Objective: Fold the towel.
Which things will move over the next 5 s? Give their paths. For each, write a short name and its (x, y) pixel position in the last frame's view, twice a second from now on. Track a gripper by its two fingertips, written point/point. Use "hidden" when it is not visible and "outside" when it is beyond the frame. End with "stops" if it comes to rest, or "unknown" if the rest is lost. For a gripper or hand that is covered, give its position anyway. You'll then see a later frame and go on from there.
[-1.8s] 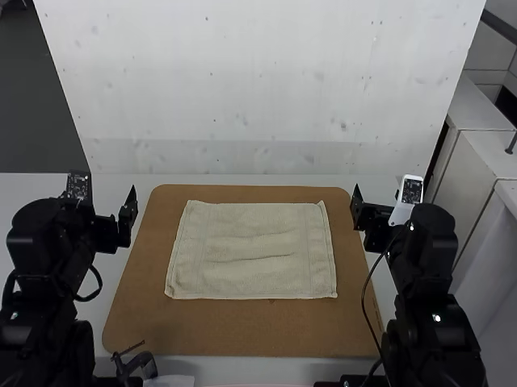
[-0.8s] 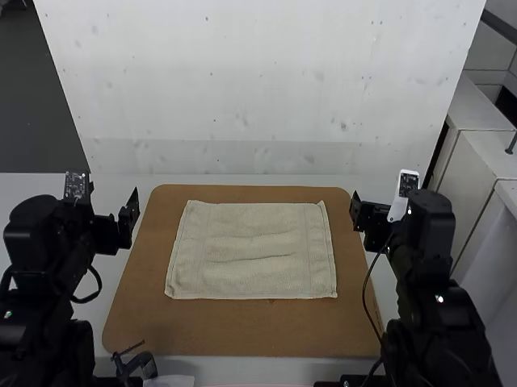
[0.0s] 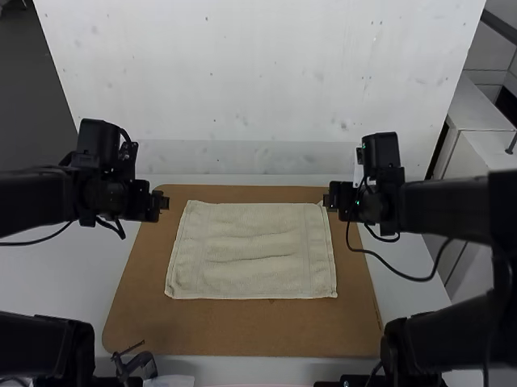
beige towel: (251, 251) (251, 251) (251, 251) (251, 251) (251, 251) (252, 250) (254, 245) (256, 239) (259, 233) (260, 236) (260, 244)
left gripper: (136, 198)/(168, 201) (139, 194)/(171, 197) (144, 197)/(176, 198) (152, 209)/(185, 207) (167, 213)/(198, 211) (181, 208)/(194, 208) (184, 204)/(188, 205) (184, 203)/(188, 204) (184, 201)/(188, 202) (180, 212)/(184, 213) (174, 233)/(178, 234)
right gripper: (325, 201)/(357, 202) (314, 205)/(341, 207) (308, 208)/(329, 210) (310, 210)/(323, 210) (311, 211)/(320, 210) (313, 212)/(319, 210) (316, 206)/(321, 205) (320, 196)/(324, 195) (323, 186)/(327, 186) (328, 192)/(332, 193) (333, 212)/(337, 213)

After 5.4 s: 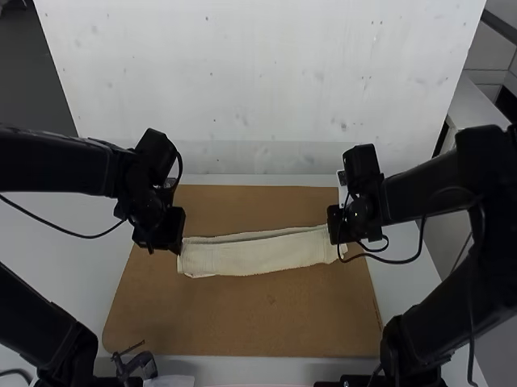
beige towel: (261, 252) (261, 252) (261, 252) (261, 252) (281, 247) (310, 243) (319, 239) (300, 235) (295, 235) stops
left gripper: (175, 252)/(179, 254) (162, 241)/(180, 241) (150, 230)/(182, 229) (140, 224)/(175, 220) (138, 223)/(172, 219) (137, 225)/(172, 221) (137, 228)/(171, 224) (136, 229)/(171, 225) stops
right gripper: (331, 232)/(336, 233) (326, 225)/(342, 228) (321, 218)/(349, 222) (324, 234)/(335, 235) (345, 238)/(351, 239) (372, 234)/(377, 235) (355, 222)/(360, 223) (290, 214)/(295, 213) (265, 216)/(278, 214) (276, 187)/(303, 184) (269, 202)/(293, 197)

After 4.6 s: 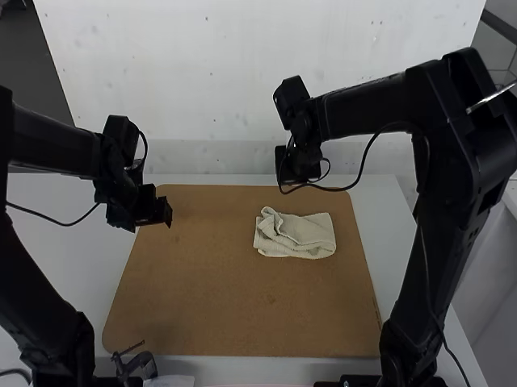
left gripper: (134, 232)/(170, 228) (133, 232)/(168, 228) (132, 232)/(167, 227) (130, 228)/(166, 221) (130, 219)/(167, 213) (133, 208)/(169, 205) (132, 200)/(168, 198) (128, 188)/(164, 190) (112, 172)/(150, 172) (98, 166)/(138, 165) (93, 170)/(135, 170)
right gripper: (279, 179)/(309, 177) (266, 207)/(289, 202) (253, 235)/(270, 227) (274, 193)/(300, 190) (308, 165)/(339, 167) (349, 161)/(382, 168) (369, 158)/(407, 167) (375, 157)/(418, 168) (372, 161)/(416, 171) stops

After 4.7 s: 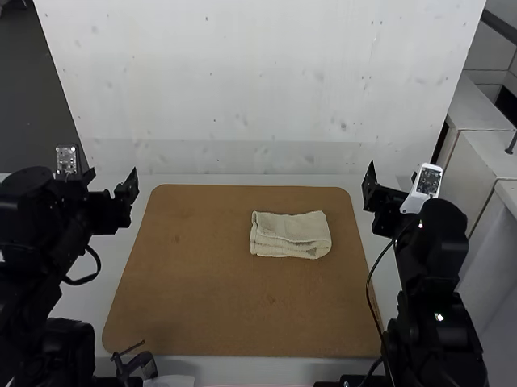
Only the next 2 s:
left gripper: (94, 168)/(135, 167) (92, 171)/(134, 172) (90, 175)/(134, 178) (88, 178)/(133, 183) (88, 179)/(133, 184)
right gripper: (372, 160)/(415, 171) (369, 163)/(412, 172) (366, 165)/(409, 173) (364, 167)/(406, 174) (363, 168)/(406, 174)

